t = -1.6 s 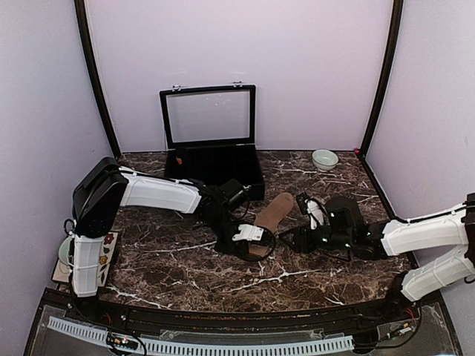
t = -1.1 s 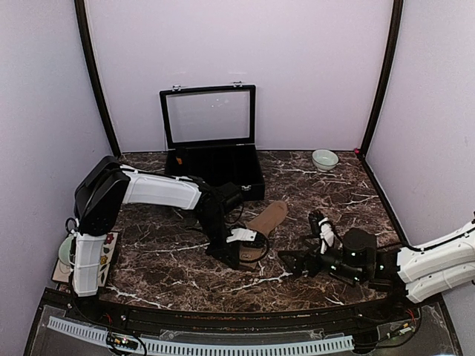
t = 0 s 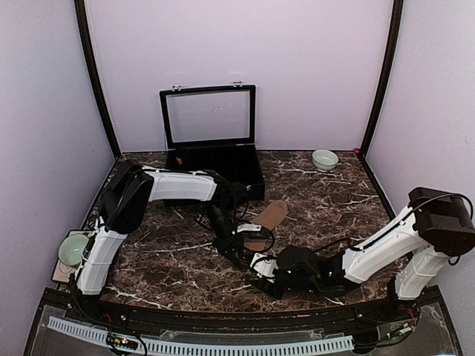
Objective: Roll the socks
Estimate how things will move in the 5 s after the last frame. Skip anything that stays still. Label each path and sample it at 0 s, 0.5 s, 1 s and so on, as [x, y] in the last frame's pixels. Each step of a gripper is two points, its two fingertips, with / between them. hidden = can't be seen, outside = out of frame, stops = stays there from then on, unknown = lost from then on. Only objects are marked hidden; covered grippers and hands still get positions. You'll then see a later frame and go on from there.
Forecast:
left gripper: [244, 266]/[241, 268] [244, 266]/[241, 268] [244, 266]/[241, 268] [238, 266]/[234, 268] [229, 261]/[224, 263] [213, 234]/[208, 237] [201, 227]/[196, 230] [201, 244]/[196, 246] [212, 264]/[208, 267] [225, 268]/[222, 271] [232, 269]/[229, 272]
right gripper: [250, 282]/[259, 289] [250, 280]/[257, 287] [251, 276]/[259, 284] [247, 269]/[253, 274] [253, 265]/[256, 269] [241, 264]/[244, 267] [231, 261]/[235, 265] [233, 262]/[237, 265] [242, 265]/[245, 268] [247, 262]/[249, 266] [246, 259]/[248, 263]

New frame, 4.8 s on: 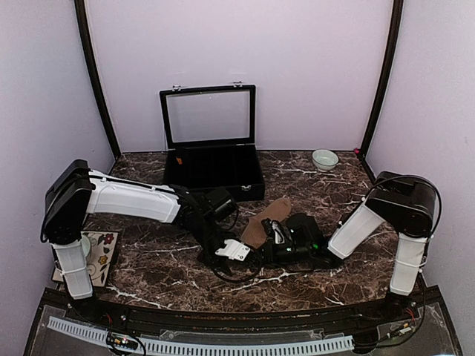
brown sock: [264, 228] [264, 228] [264, 228] [264, 228] [264, 228] [264, 228] [261, 234] stops
left gripper: [232, 271]/[229, 274] [232, 263]/[229, 266] [232, 263]/[229, 266] [233, 263]/[230, 266] [239, 259]/[236, 262] [243, 256]/[240, 259] [241, 265]/[237, 268] [240, 269]/[237, 272] stops
right gripper: [246, 260]/[248, 263] [246, 259]/[248, 263] [246, 259]/[248, 263] [246, 259]/[248, 263] [250, 259]/[253, 263] [263, 260]/[266, 263] [283, 245]/[296, 267] [271, 271]/[291, 294] [253, 290]/[267, 304] [247, 289]/[258, 299] [245, 285]/[256, 294]

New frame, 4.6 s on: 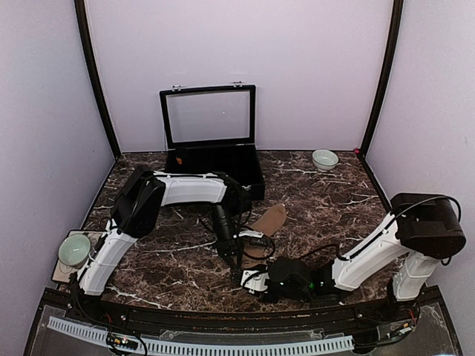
left gripper: [240, 270]/[237, 272] [240, 270]/[235, 272] [232, 264]/[228, 267] [218, 255]/[215, 258] [220, 260]/[216, 262] [235, 267]/[232, 270] [238, 267]/[235, 270] stops
right gripper: [246, 288]/[257, 297] [245, 284]/[255, 293] [245, 281]/[255, 289] [247, 274]/[253, 280] [250, 266]/[252, 269] stops

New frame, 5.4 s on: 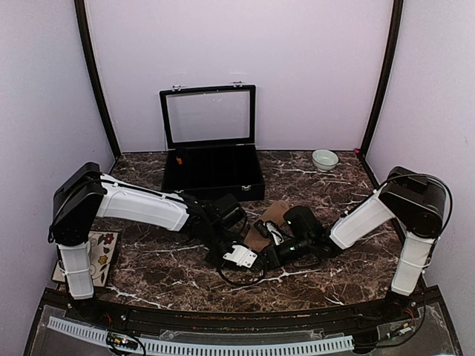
brown sock: [264, 231] [264, 231] [264, 231] [264, 231] [265, 231] [267, 233] [266, 240] stops
left gripper: [240, 267]/[237, 270] [240, 267]/[237, 270] [240, 267]/[237, 270] [244, 266]/[241, 269] [245, 263]/[242, 266] [248, 261]/[245, 264] [246, 272]/[242, 275] [246, 278]/[242, 281] [247, 278]/[243, 281] [246, 278]/[242, 281] [244, 277]/[235, 280]
right gripper: [252, 263]/[254, 266] [252, 263]/[254, 266] [252, 263]/[254, 266] [252, 263]/[255, 266] [254, 263]/[256, 267] [261, 268]/[263, 271] [263, 279]/[267, 283] [256, 288]/[262, 293] [251, 289]/[259, 295] [251, 287]/[259, 294] [253, 283]/[260, 290]

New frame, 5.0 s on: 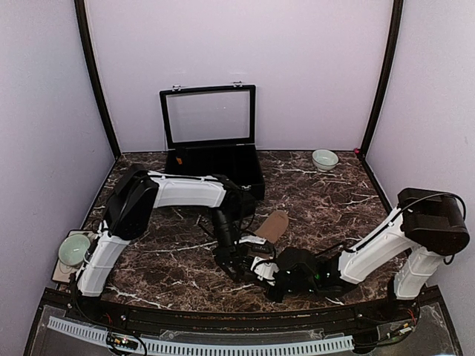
brown sock: [265, 243] [264, 242] [267, 239] [269, 238] [269, 238] [269, 238] [269, 238] [269, 238] [271, 235] [269, 238] [267, 241]
left gripper: [243, 277]/[235, 280] [216, 266]/[210, 269] [217, 279]/[214, 281] [239, 277]/[236, 280] [248, 275]/[245, 277] [246, 275]/[243, 278] [247, 275]/[244, 278] [248, 276]/[245, 279] [253, 270]/[250, 273] [252, 272]/[248, 275] [250, 275]/[246, 278]
right gripper: [253, 283]/[260, 289] [252, 275]/[255, 279] [254, 273]/[257, 277] [257, 270]/[259, 274] [258, 269]/[260, 273] [258, 269]/[260, 273] [258, 269]/[260, 273] [258, 269]/[260, 273] [264, 266]/[266, 270] [260, 272]/[264, 277] [256, 279]/[262, 285]

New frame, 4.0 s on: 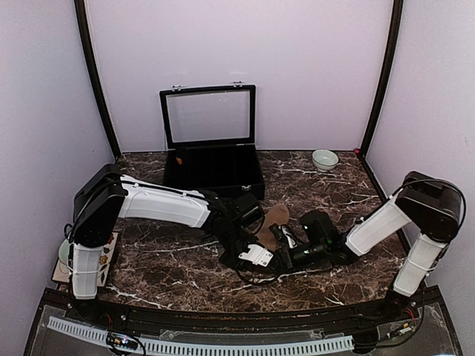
brown sock: [271, 235] [269, 238] [267, 241] [264, 244] stops
left gripper: [253, 269]/[250, 272] [252, 272]/[248, 275] [250, 276]/[246, 279] [249, 279]/[244, 282] [249, 280]/[244, 283] [247, 280]/[242, 283] [246, 281]/[240, 284] [244, 282]/[236, 285] [226, 278]/[223, 280] [215, 272]/[212, 275] [223, 265]/[220, 268]
right gripper: [264, 266]/[266, 270] [260, 273]/[264, 278] [255, 279]/[262, 286] [251, 286]/[260, 293] [251, 288]/[260, 296] [253, 287]/[262, 294] [252, 286]/[262, 293] [252, 283]/[260, 290] [252, 280]/[256, 285] stops

